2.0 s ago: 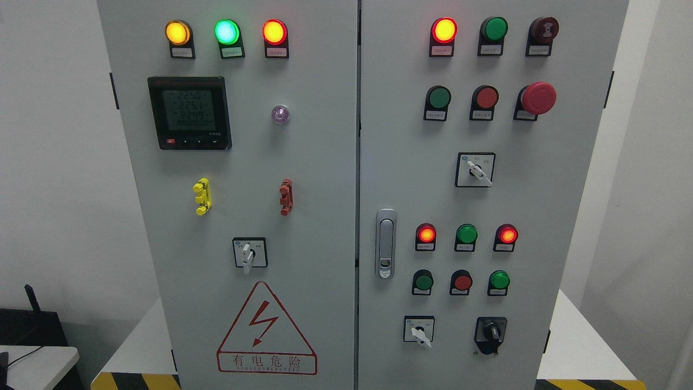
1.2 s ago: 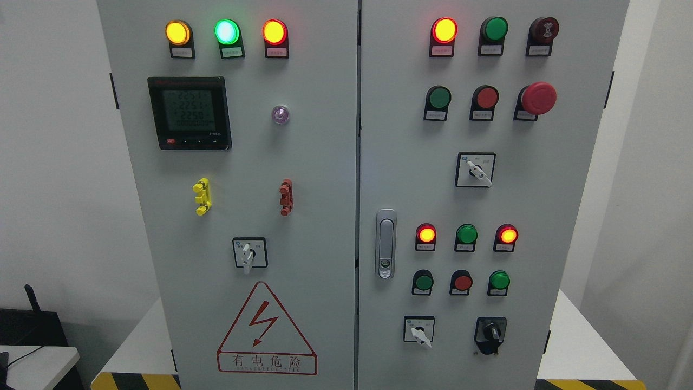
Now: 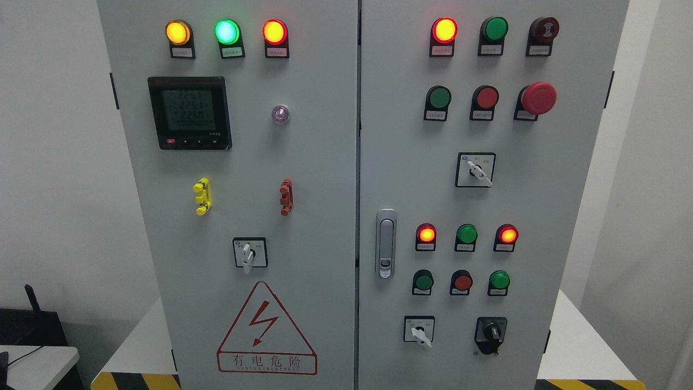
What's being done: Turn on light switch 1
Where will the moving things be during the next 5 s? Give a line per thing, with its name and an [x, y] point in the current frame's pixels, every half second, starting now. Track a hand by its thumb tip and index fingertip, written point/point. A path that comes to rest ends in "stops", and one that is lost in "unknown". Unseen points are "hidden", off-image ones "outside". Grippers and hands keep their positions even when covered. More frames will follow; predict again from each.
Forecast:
grey robot hand: outside outside outside outside outside [183, 371]/[181, 356] [210, 343]/[204, 332] [231, 323]/[223, 317] [254, 313]/[242, 312] [254, 311]/[238, 313] [248, 294]/[227, 292]

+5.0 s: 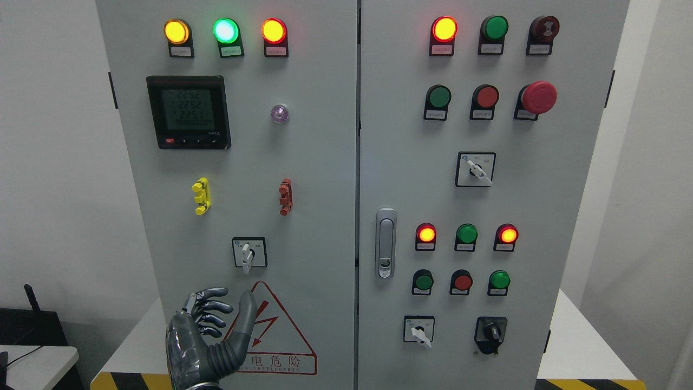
grey robot hand: [248, 294]/[226, 291] [241, 282]/[217, 280] [239, 271]/[215, 272] [242, 268]/[219, 270] [245, 265]/[224, 269] [248, 263]/[229, 268] [251, 261]/[233, 268] [251, 256]/[234, 264] stops

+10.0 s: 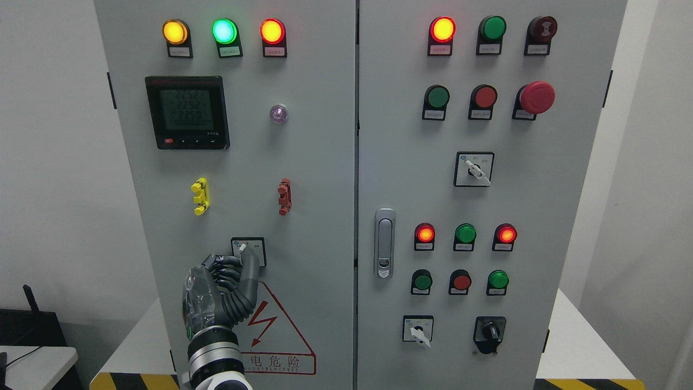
grey robot hand: [248, 248]/[240, 261] [245, 249]/[238, 261] [243, 249]/[236, 260] [238, 245]/[233, 260] [248, 246]/[237, 260] [257, 246]/[241, 263] [255, 251]/[240, 269] [245, 263]/[232, 277] outside outside outside

